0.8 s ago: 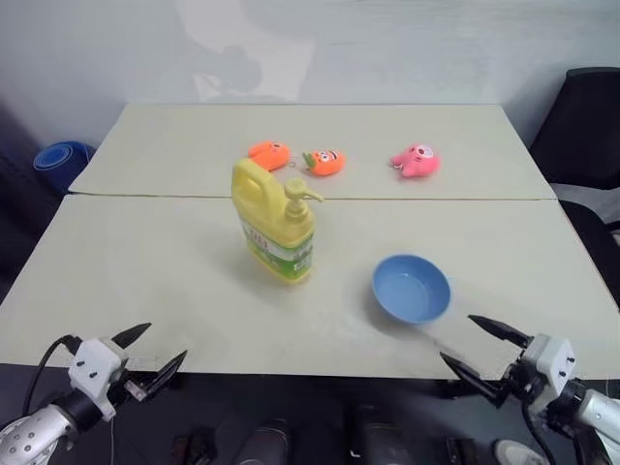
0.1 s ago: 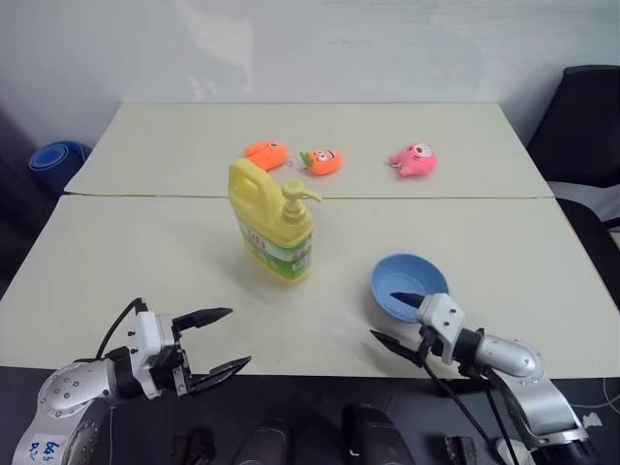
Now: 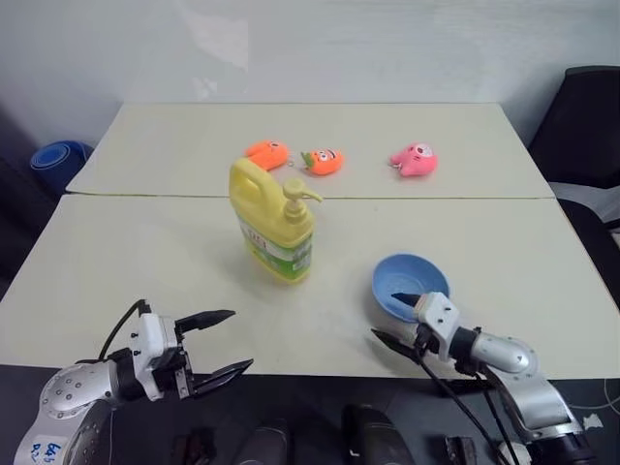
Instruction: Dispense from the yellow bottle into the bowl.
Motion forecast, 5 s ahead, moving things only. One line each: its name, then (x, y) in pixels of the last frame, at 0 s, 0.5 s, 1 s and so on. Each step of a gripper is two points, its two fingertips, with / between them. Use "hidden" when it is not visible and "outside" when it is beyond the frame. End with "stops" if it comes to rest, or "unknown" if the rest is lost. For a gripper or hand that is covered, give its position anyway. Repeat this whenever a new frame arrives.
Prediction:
blue bowl: (411, 289) (412, 273) (411, 272) (410, 269) (381, 251) (359, 232) (354, 218) (354, 220) (352, 213) (393, 234) (431, 259)
left gripper: (235, 312)/(254, 359) (214, 274)/(240, 315) (224, 279)/(248, 322) (239, 269)/(261, 315) (253, 203)/(269, 237) (282, 163)/(289, 179) (313, 156)/(314, 160) (310, 159)/(311, 163) (311, 166)/(312, 170) (269, 192)/(270, 195) (230, 244)/(231, 247)
right gripper: (391, 294)/(371, 328) (389, 286)/(370, 317) (390, 284)/(372, 317) (388, 284)/(378, 301) (363, 277)/(359, 284) (345, 263)/(342, 272) (341, 249)/(338, 260) (339, 247)/(335, 258) (337, 241)/(333, 252) (378, 257)/(374, 266) (417, 277)/(412, 285)

